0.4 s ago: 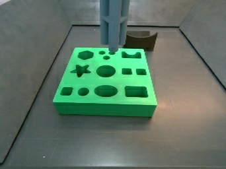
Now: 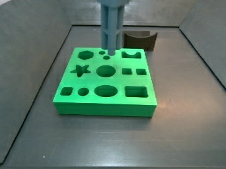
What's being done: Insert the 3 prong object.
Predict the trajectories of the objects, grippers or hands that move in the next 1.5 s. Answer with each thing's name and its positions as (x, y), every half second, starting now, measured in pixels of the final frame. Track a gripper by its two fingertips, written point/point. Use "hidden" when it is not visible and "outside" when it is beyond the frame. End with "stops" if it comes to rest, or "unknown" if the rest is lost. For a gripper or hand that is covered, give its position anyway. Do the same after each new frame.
blue three-prong peg: (112, 19) (109, 26) (104, 24) (109, 32)
robot gripper: outside (95, 16)/(123, 16) (90, 14)/(118, 15) (95, 26)/(122, 26)

